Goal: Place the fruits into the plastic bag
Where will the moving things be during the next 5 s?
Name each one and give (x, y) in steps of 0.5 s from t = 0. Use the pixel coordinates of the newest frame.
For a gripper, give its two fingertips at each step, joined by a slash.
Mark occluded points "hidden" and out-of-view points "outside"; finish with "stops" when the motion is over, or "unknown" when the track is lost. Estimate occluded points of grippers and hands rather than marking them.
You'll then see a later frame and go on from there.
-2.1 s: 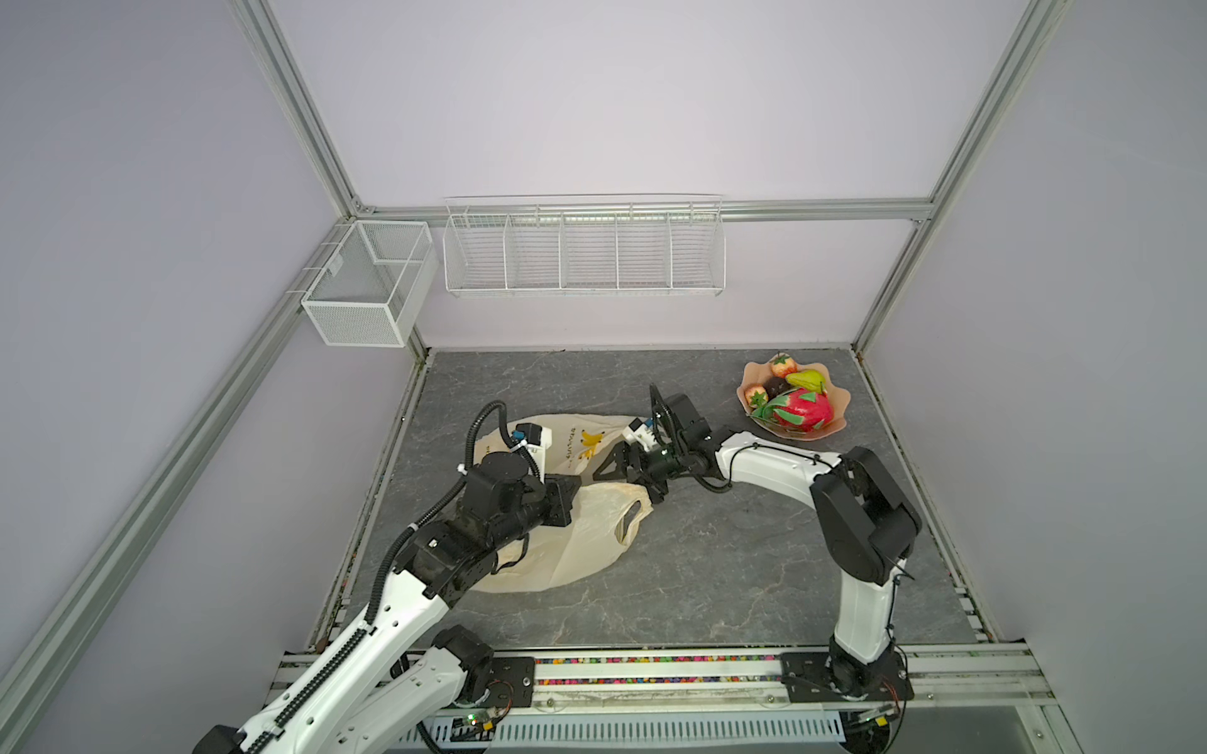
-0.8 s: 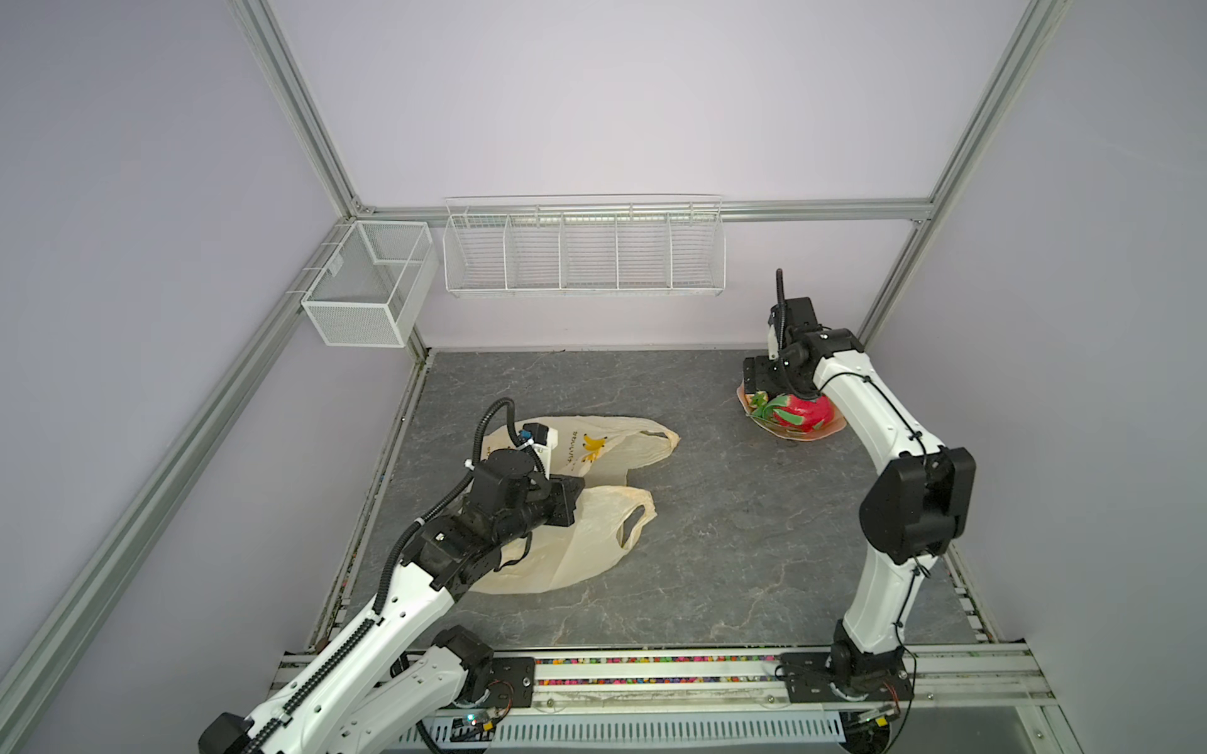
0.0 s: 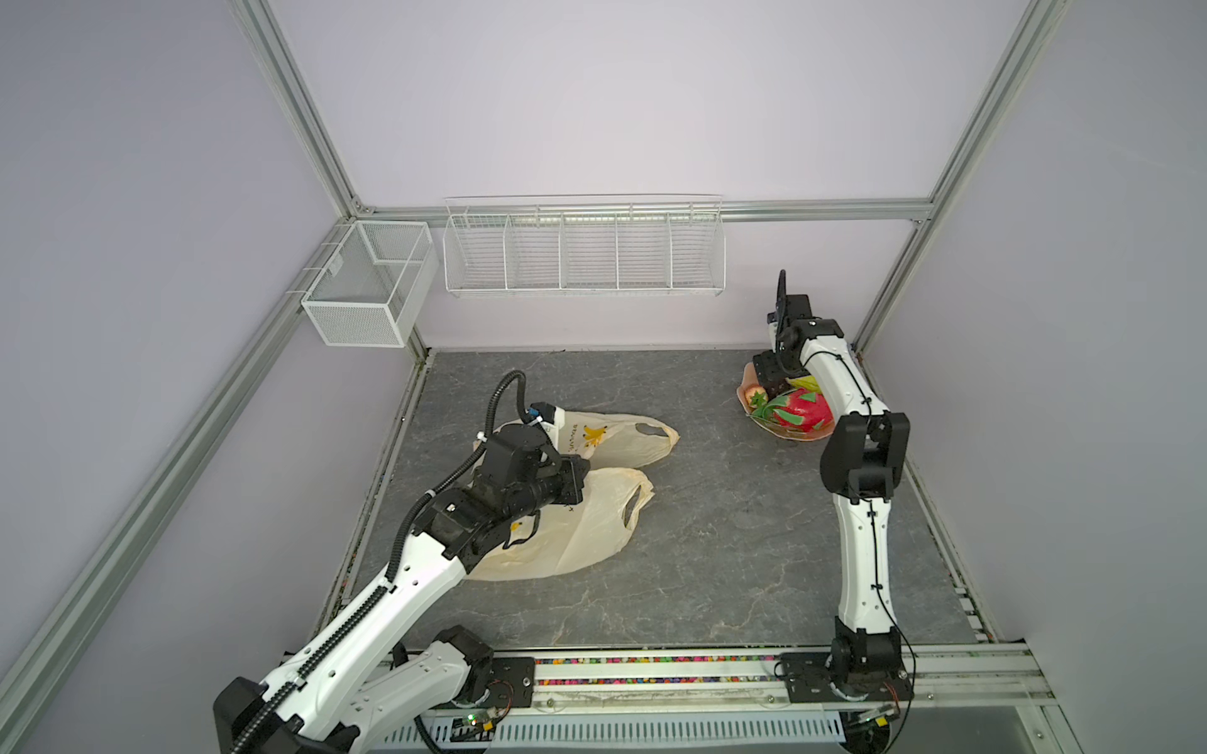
red strawberry: hidden hidden hidden hidden hidden hidden (756, 373) (730, 426) (696, 449) (668, 454) hidden
robot's right gripper: (764, 377)/(801, 368) (767, 377)/(804, 368) (767, 375)/(802, 366) (773, 371)/(796, 365) (775, 370)/(797, 366) (778, 342)/(801, 339) (753, 359)/(772, 367) (727, 415)/(739, 428) (697, 432)/(708, 446) (643, 449)/(654, 463) (593, 468)/(602, 483)

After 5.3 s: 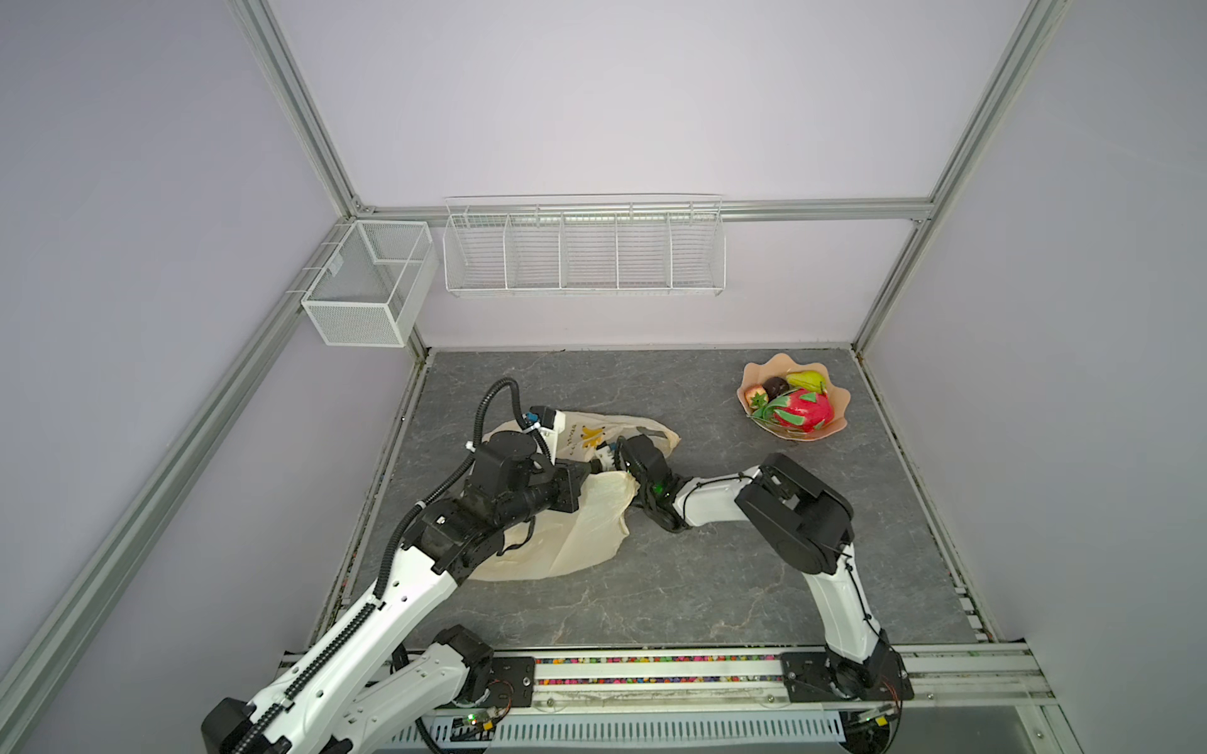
robot's right gripper: (549, 485)/(557, 501) (528, 494)/(550, 523) (557, 481)/(582, 503) (603, 487)/(633, 504) (643, 475)/(675, 490) (718, 455)/(755, 471) (779, 442)/(821, 460) (814, 396)/(855, 415) (813, 366)/(845, 387) (800, 369)/(825, 393) (797, 363)/(821, 390)

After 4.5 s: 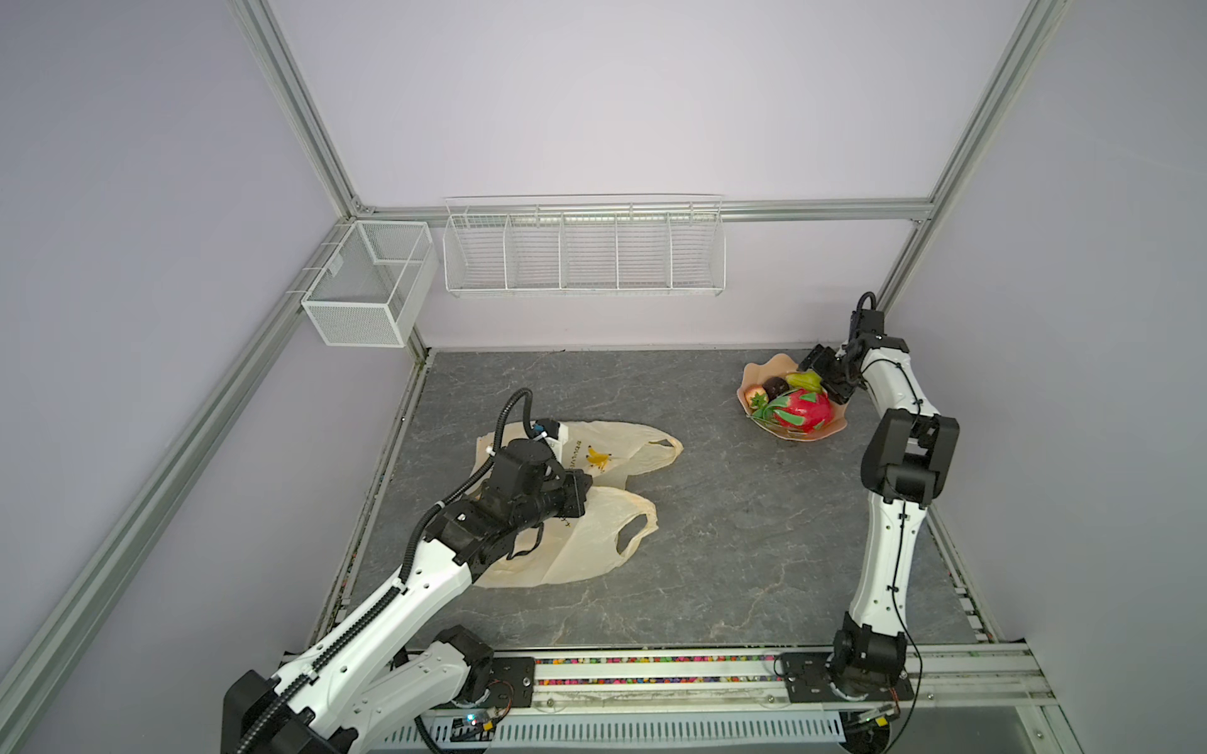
yellow-green pear: (805, 381) (804, 379) (799, 379) (801, 375) (804, 367) (780, 380) (718, 424) (656, 468) hidden hidden hidden
robot's right gripper: (800, 369)/(825, 393) (797, 363)/(821, 390) (797, 369)/(815, 389) (798, 369)/(814, 385) (814, 332)/(829, 348) (788, 369)/(801, 386) (729, 432)/(741, 449) (653, 453)/(663, 468) (584, 483)/(593, 498) (536, 494)/(551, 520) (555, 486)/(573, 517)

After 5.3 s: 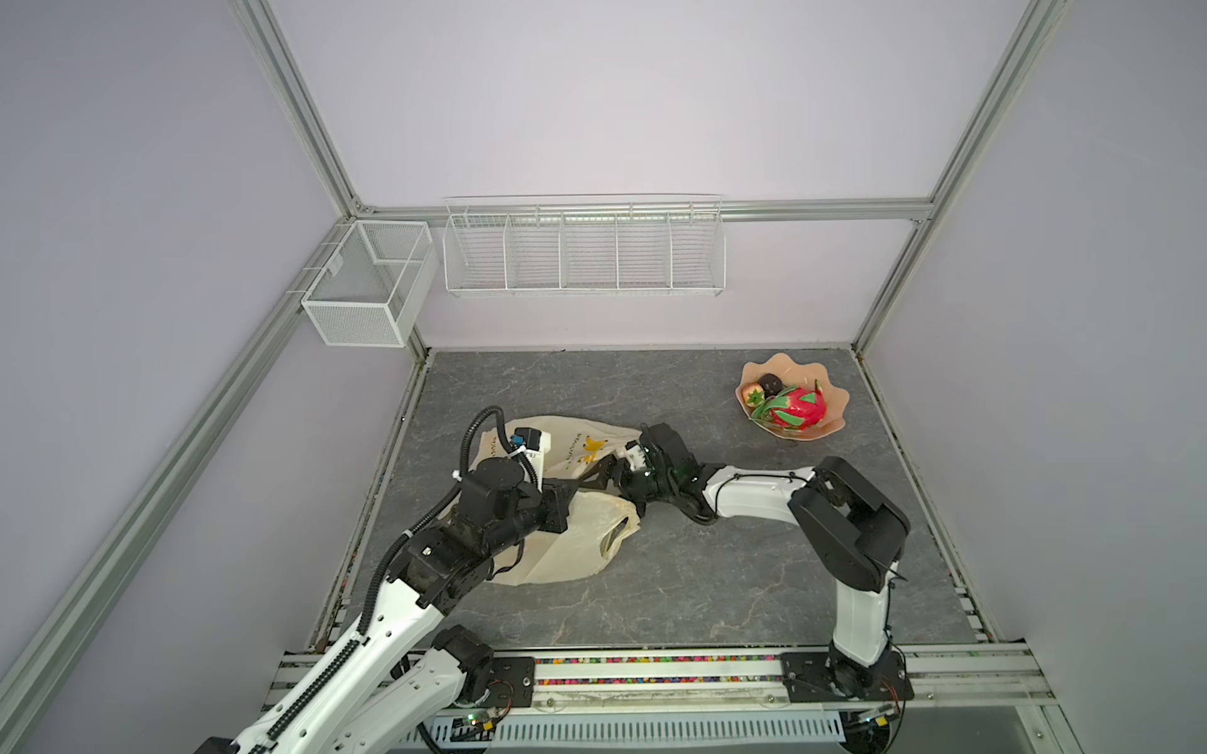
small red-yellow apple: (752, 394) (752, 394) hidden hidden (752, 394) (752, 394) (752, 394) (753, 391) (758, 378) (755, 385) (731, 455)
robot's right gripper: (575, 484)/(596, 511) (614, 490)/(645, 510) (686, 446)/(725, 457) (737, 412)/(784, 414) (738, 382)/(776, 381) (746, 385)/(777, 386) (744, 388)/(773, 389) (744, 394)/(768, 395) (747, 386)/(765, 388) (746, 379)/(763, 384) (726, 448)/(738, 459)

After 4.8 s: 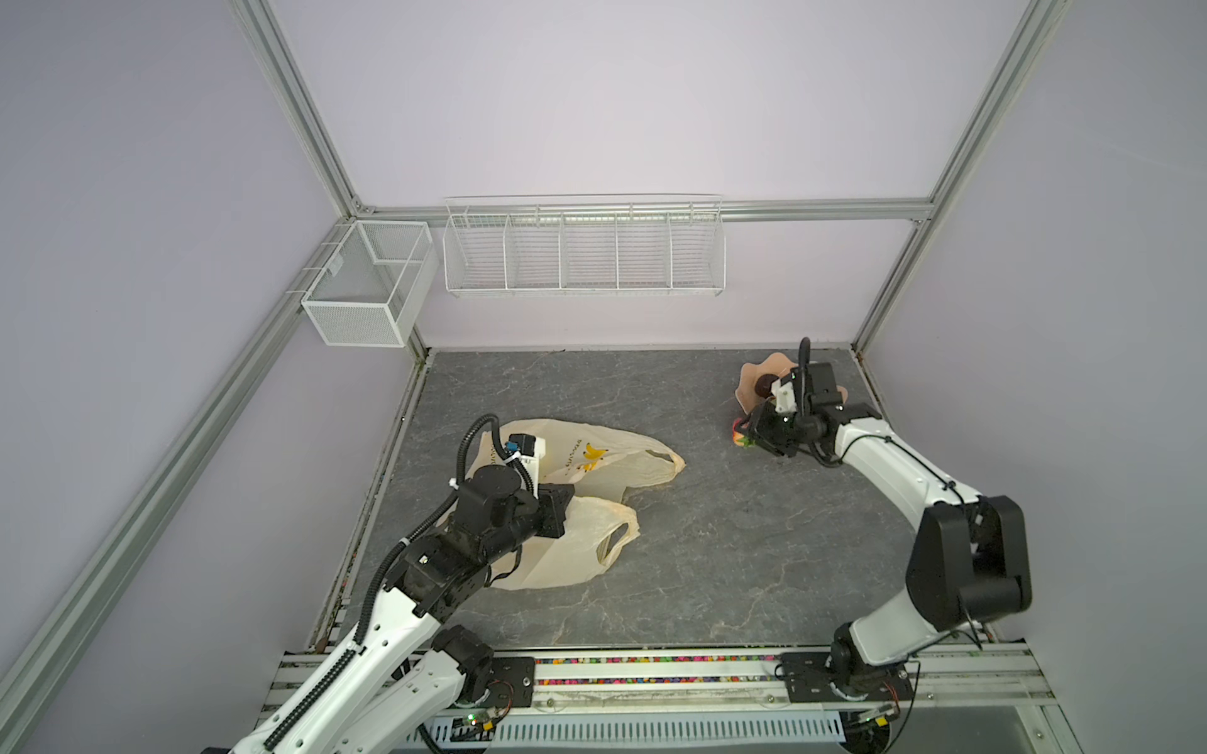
beige plastic bag: (558, 501) (558, 501) (558, 501) (550, 504) (534, 509) stops
small red-yellow apple: (741, 435) (717, 484) (672, 488) hidden hidden hidden hidden hidden hidden (586, 482) (585, 481)
robot's right gripper: (735, 428)/(749, 438) (712, 477)/(722, 490) (677, 481)/(686, 493) (596, 488)/(602, 501) (533, 487)/(544, 510) (563, 484)/(580, 515) (615, 473)/(638, 500) (709, 426)/(747, 444) (749, 406)/(793, 411) (750, 373)/(790, 371) (755, 384)/(792, 380)

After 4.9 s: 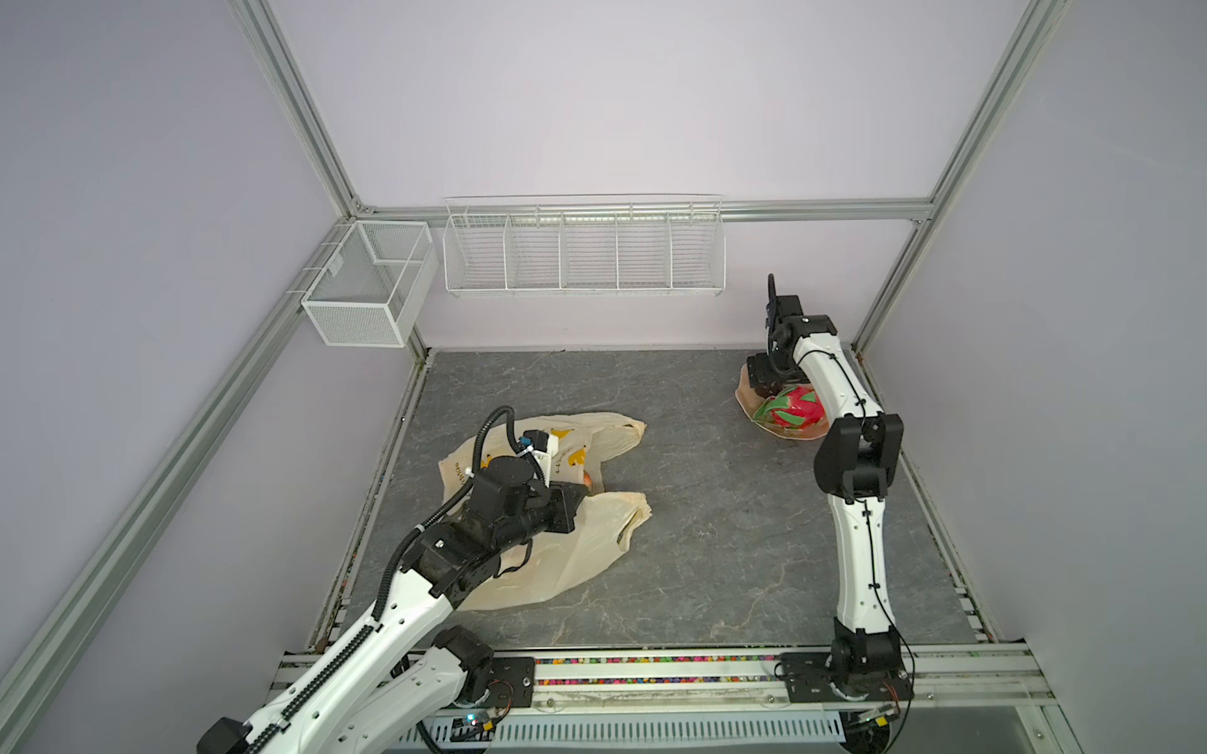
dark round fruit: (768, 386) (768, 386) (766, 389) (769, 382) (776, 369) (770, 388) (743, 439) (674, 464) (610, 477) hidden hidden
robot's right gripper: (756, 382)/(793, 379) (750, 385)/(787, 380) (756, 387)/(780, 383) (759, 381)/(781, 379) (772, 349)/(795, 354) (765, 376)/(782, 389) (740, 426)/(754, 441) (671, 446)/(685, 461) (590, 473)/(601, 488) (530, 499)/(544, 519) (548, 491)/(565, 518)

